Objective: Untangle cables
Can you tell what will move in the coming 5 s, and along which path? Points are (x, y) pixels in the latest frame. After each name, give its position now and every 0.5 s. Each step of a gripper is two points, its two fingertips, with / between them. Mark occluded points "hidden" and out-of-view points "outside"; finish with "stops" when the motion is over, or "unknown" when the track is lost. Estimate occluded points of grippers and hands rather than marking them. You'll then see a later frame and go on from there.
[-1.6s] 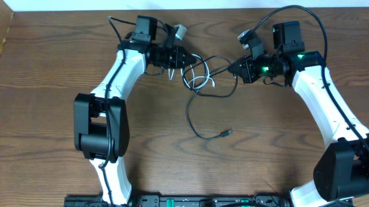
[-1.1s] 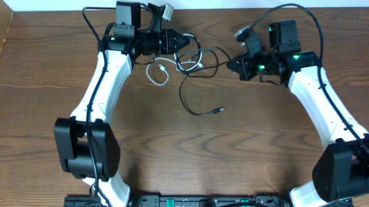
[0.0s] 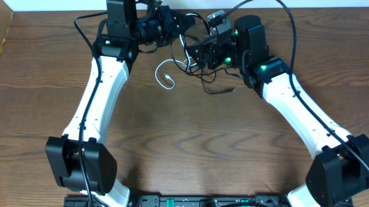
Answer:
white cable: (179, 58) (181, 55) (184, 53) (197, 51) (201, 49) (183, 78) (180, 85) (176, 86) (171, 88) (169, 88) (168, 86)
thick black cable: (199, 58) (199, 57) (199, 56) (207, 57) (205, 66) (202, 90) (203, 101) (201, 101) (199, 101) (197, 101) (196, 99)
thin black cable: (193, 58) (193, 59) (193, 60) (203, 63) (206, 63) (203, 81) (202, 90) (198, 89) (195, 89) stops
robot's left gripper: (193, 21)/(194, 20) (186, 15)/(187, 15) (192, 20)/(192, 20) (201, 33)/(201, 33) (193, 35)/(193, 35) (198, 64)/(199, 64) (177, 79)/(193, 83) (187, 63)/(202, 72) (165, 71)/(178, 72) (135, 66)/(150, 61) (134, 65)/(151, 59)
robot's right gripper: (187, 49)/(203, 42) (191, 49)/(211, 41) (200, 48)/(222, 44) (222, 42)/(246, 48) (267, 48)/(288, 55) (263, 55)/(282, 59) (260, 57)/(280, 61) (255, 57)/(275, 61) (233, 65)/(253, 60) (198, 92)/(205, 80) (196, 82)/(196, 82)

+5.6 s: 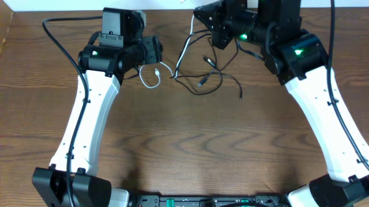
white cable: (179, 53) (187, 47) (191, 49) (195, 47) (193, 56) (192, 66) (192, 66) (190, 66) (199, 61) (215, 54) (233, 58)
thick black cable: (202, 63) (206, 64) (208, 68) (208, 67) (204, 73) (199, 79) (199, 79) (198, 79) (210, 71) (230, 58) (241, 60)
thin black cable: (213, 63) (218, 60) (219, 62) (219, 62) (216, 66) (212, 71) (212, 71) (211, 71) (223, 67) (243, 60) (253, 57)
robot's left gripper: (145, 48)/(163, 47) (167, 34)/(183, 36) (198, 35)/(212, 42) (206, 41)/(213, 44) (201, 43)/(207, 44) (190, 50)/(200, 52) (178, 50)/(191, 53) (156, 57)/(169, 57) (156, 57)/(170, 57) (168, 50)/(184, 51) (180, 39)/(197, 41)
robot's right gripper: (196, 15)/(196, 15) (219, 10)/(219, 10) (220, 13)/(220, 13) (222, 12)/(222, 12) outside (291, 6)/(306, 4) (247, 31)/(256, 30) (207, 68)/(213, 66) (203, 65)/(203, 65) (236, 4)/(236, 4) outside

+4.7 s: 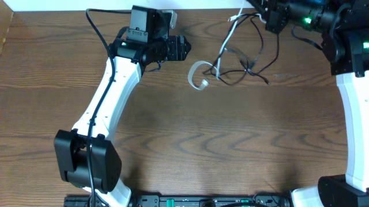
white cable: (222, 51) (237, 59) (237, 53) (237, 47) (236, 45) (234, 42) (238, 34) (262, 35) (216, 48) (146, 65) (172, 55)
thick black cable: (239, 52) (242, 63) (244, 62) (245, 61) (245, 60) (244, 59) (225, 54) (199, 45) (154, 50) (118, 63) (148, 54)
thin black cable: (253, 56) (254, 57) (253, 57) (253, 56) (253, 56) (251, 55) (226, 59) (219, 54) (177, 50) (128, 53) (159, 47)
robot's left gripper: (175, 45)/(191, 46) (191, 51)/(208, 56) (191, 59)/(206, 70) (198, 59)/(209, 69) (203, 58)/(210, 67) (212, 61)/(212, 62) (175, 44)/(176, 44) (138, 14)/(140, 15) (85, 14)/(86, 14) (88, 9)/(89, 9) outside
robot's right gripper: outside outside outside outside outside outside (308, 5)/(308, 5) (346, 22)/(346, 22) (362, 40)/(362, 40) (347, 43)/(347, 43) (265, 31)/(276, 29)

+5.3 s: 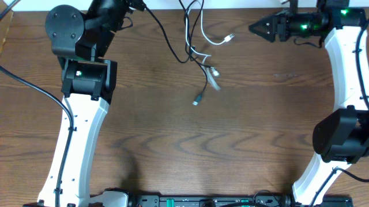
white cable: (203, 40) (187, 64) (183, 63) (179, 68) (200, 64) (222, 59) (243, 55) (235, 64) (225, 71) (227, 79) (227, 79)
thick black cable: (182, 40) (161, 43) (167, 46) (166, 52) (157, 39) (148, 27) (138, 14) (114, 29) (101, 40) (133, 37) (167, 49)
thin black cable: (195, 35) (186, 59) (187, 60) (183, 66) (207, 61) (231, 56) (255, 52) (244, 54) (235, 62) (225, 76) (225, 76)
robot's right gripper: (248, 28)/(257, 22) (227, 19)/(233, 13) (199, 44)/(203, 30) (190, 44)/(193, 35) (189, 33)/(189, 33) (231, 25)/(231, 25) (268, 46)/(268, 46) (267, 56)/(267, 56) (231, 57)/(238, 55) (234, 33)/(258, 14) (212, 42)/(223, 13)

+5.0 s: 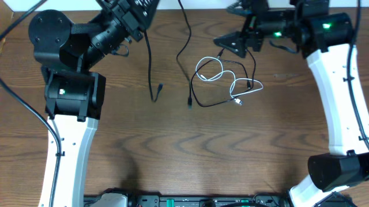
thick black cable: (167, 49) (171, 58) (175, 56) (227, 25) (306, 57) (334, 69) (355, 69) hidden (351, 60) (332, 45) (332, 45)
robot's left gripper: outside (179, 9)/(179, 9) (180, 12)/(182, 14) (180, 7)/(191, 14) (171, 21)/(189, 18) (139, 41)/(168, 35) (136, 43)/(165, 37) (136, 43)/(165, 37) (137, 44)/(165, 39) (138, 46)/(167, 43) (151, 46)/(179, 48)
robot's right gripper: (212, 42)/(223, 13) (179, 42)/(181, 21) (191, 16)/(191, 16) outside outside outside outside outside outside (368, 22)/outside (347, 26)/outside

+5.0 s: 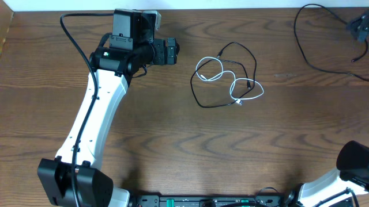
white cable: (227, 79) (227, 79) (227, 79) (227, 79) (227, 79) (227, 79) (227, 79) (227, 79) (228, 79) (226, 75) (216, 62)
thin black cable: (225, 76) (225, 76) (225, 76) (225, 76) (225, 76) (225, 76) (225, 76) (225, 76) (226, 73) (227, 58) (219, 37)
robot's left gripper: (151, 46)/(179, 48) (152, 55)/(179, 56) (166, 65)/(193, 69) (179, 72)/(205, 77) (199, 89)/(221, 100) (222, 96)/(233, 113) (228, 100)/(234, 110) (229, 100)/(234, 108) (230, 103)/(230, 103) (243, 48)/(244, 49) outside
robot's right gripper: (347, 26)/outside (296, 38)/(322, 41) (266, 58)/(287, 61) (255, 66)/(274, 69) (254, 69)/(275, 73) (255, 69)/(276, 73) (256, 68)/(278, 72) (257, 67)/(279, 72) (258, 67)/(280, 72) (257, 61)/(279, 65) (252, 60)/(273, 64)

